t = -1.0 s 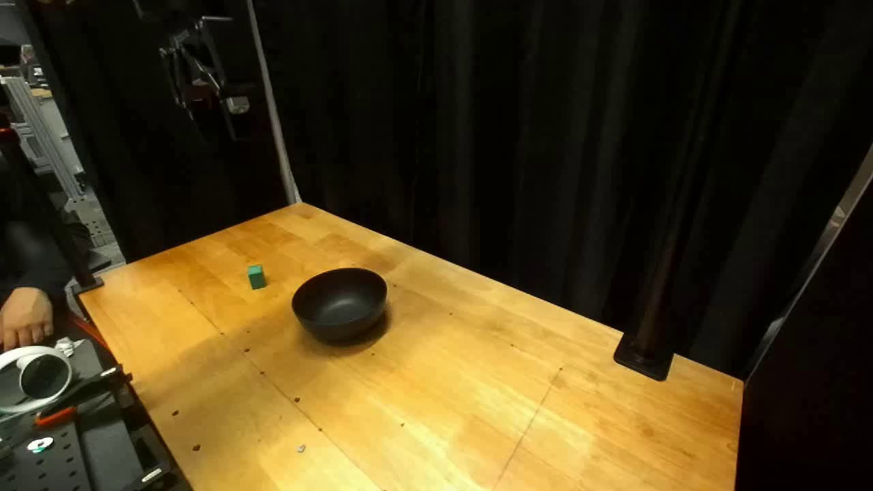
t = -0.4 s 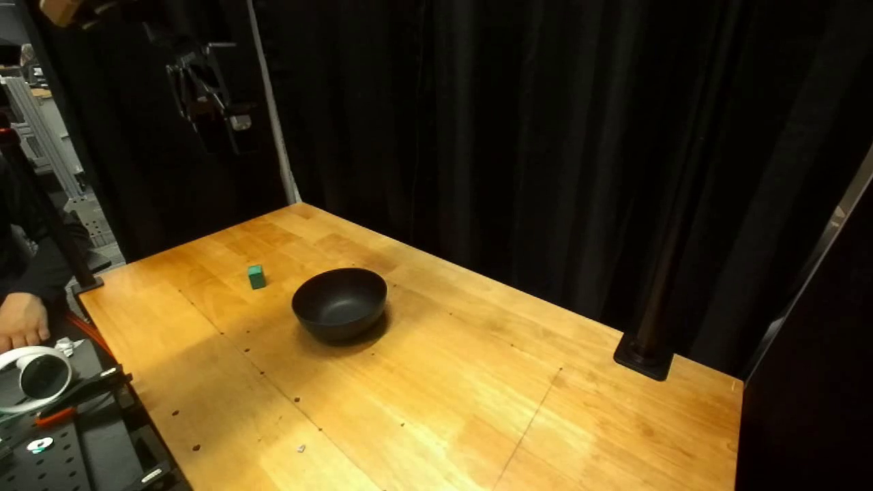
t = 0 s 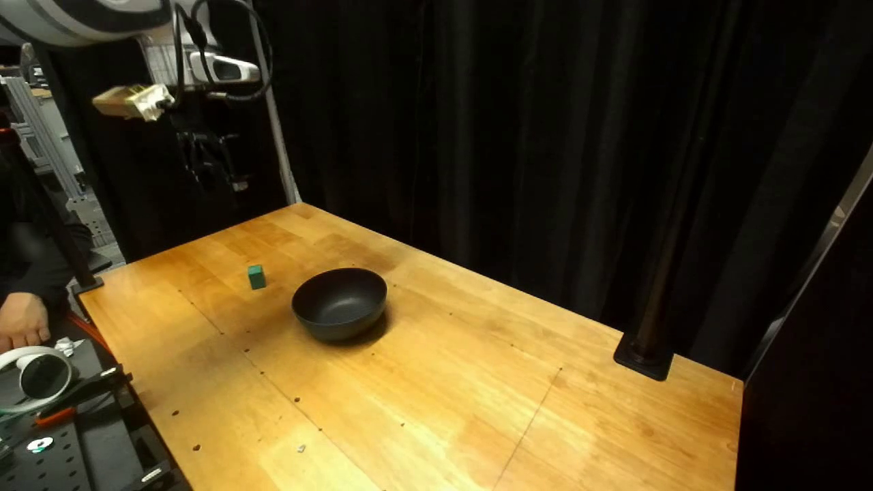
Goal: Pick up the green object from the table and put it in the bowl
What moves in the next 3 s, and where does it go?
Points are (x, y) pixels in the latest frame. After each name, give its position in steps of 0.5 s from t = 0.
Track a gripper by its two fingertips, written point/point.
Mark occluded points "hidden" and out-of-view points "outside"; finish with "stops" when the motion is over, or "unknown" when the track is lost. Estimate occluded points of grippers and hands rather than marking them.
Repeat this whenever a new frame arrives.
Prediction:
green cube: (256, 277) (256, 277) (256, 277) (256, 277) (287, 285) (326, 294) (349, 300)
gripper: (244, 204)/(215, 198) (251, 253)/(222, 243) (260, 273)/(230, 263) (268, 279)/(248, 273) (292, 269)/(282, 266) (337, 220)/(327, 221) (354, 219)/(331, 221)

